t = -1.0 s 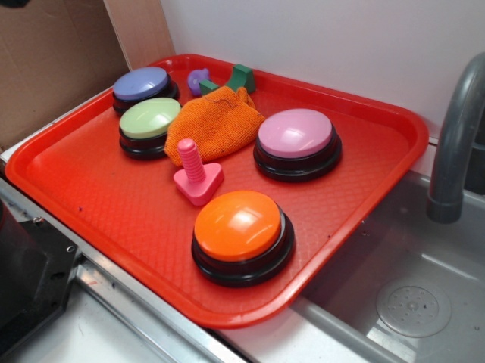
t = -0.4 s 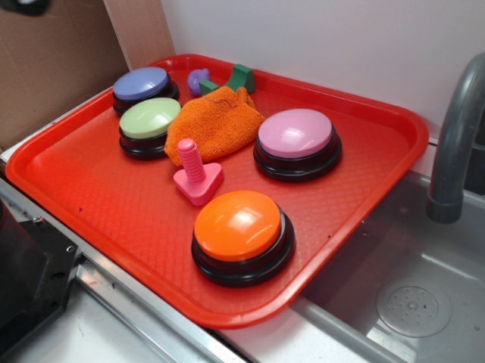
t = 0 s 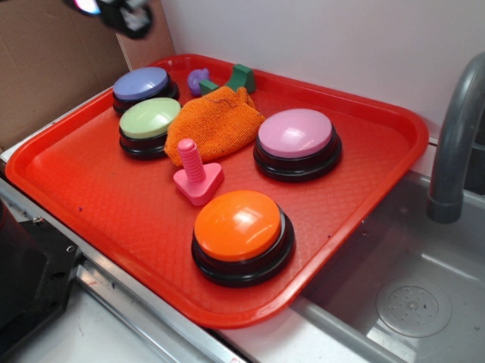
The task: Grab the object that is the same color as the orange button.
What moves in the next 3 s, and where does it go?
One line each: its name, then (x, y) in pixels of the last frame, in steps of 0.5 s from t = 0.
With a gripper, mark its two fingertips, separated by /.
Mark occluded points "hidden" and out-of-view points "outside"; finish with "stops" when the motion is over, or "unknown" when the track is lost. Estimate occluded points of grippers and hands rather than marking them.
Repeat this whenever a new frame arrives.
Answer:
orange knitted cloth: (214, 126) (214, 126) (214, 126) (214, 127) (215, 128) (193, 105) (171, 82)
robot's right gripper: (102, 21)/(140, 37) (179, 53)/(213, 73) (193, 86)/(225, 109) (197, 107)/(226, 131) (202, 117)/(223, 134) (201, 121)/(214, 131) (165, 68)/(177, 73)

